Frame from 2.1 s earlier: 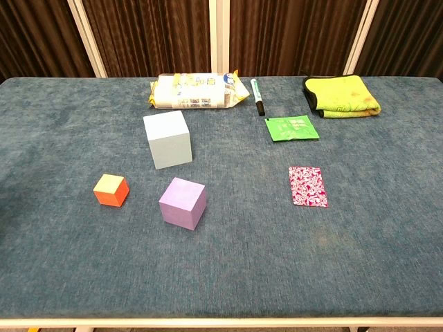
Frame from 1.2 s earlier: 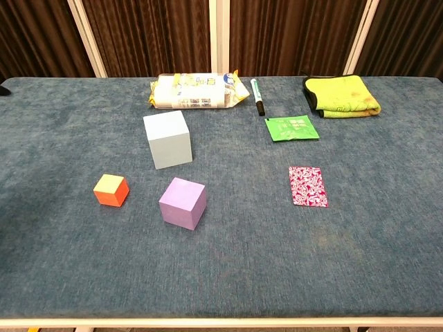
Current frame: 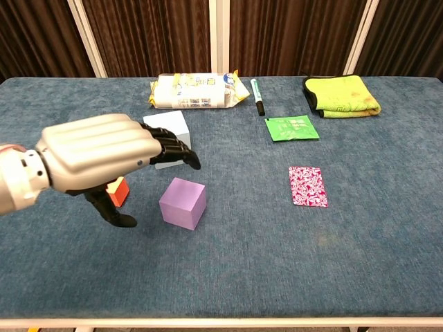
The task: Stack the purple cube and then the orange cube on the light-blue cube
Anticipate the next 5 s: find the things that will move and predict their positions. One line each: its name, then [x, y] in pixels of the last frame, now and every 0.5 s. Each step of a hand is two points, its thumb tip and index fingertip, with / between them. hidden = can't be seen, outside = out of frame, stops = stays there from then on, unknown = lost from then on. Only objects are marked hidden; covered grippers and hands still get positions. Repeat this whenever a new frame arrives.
purple cube: [183, 203] [183, 203] [183, 205] [172, 183] [156, 144] [162, 98] [161, 95] [164, 106] [164, 111] stops
five-fingered robot hand: [135, 223]/[199, 167] [152, 221]/[203, 175] [167, 222]/[210, 183] [166, 195]/[203, 157] [151, 154]/[186, 114] [164, 106]/[181, 71] [164, 101]/[173, 72] [168, 111]/[176, 80] [167, 116]/[175, 85] [162, 118]/[171, 78] [154, 119]/[166, 62]

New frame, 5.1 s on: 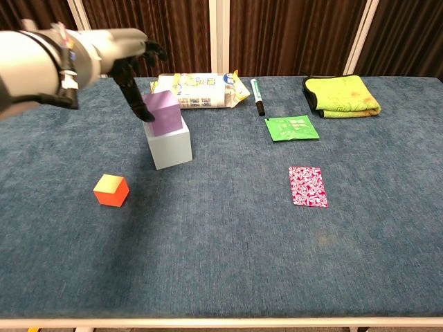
orange cube: [111, 190] [111, 190] [111, 190] [111, 190] [111, 190] [111, 191] [101, 182] [79, 131] [97, 72] [146, 78] [163, 85]
five-fingered robot hand: [153, 120]/[165, 59] [54, 120]/[71, 66] [52, 161]/[86, 112] [62, 207]/[105, 160] [83, 205]/[118, 161] [97, 203]/[125, 166] [95, 191]/[115, 160] [75, 138]/[88, 106] [93, 77]/[105, 45] [143, 82]/[158, 57] [161, 88]/[175, 66]

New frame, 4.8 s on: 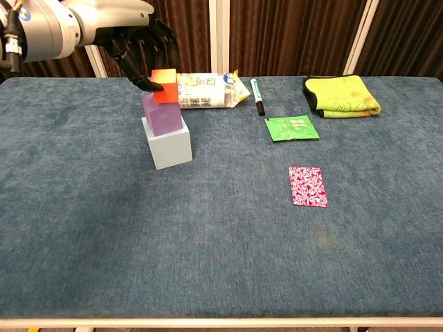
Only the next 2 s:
five-fingered robot hand: [163, 89]/[177, 66] [159, 87]/[171, 66] [159, 90]/[169, 68] [150, 103]/[169, 59] [94, 97]/[125, 40]

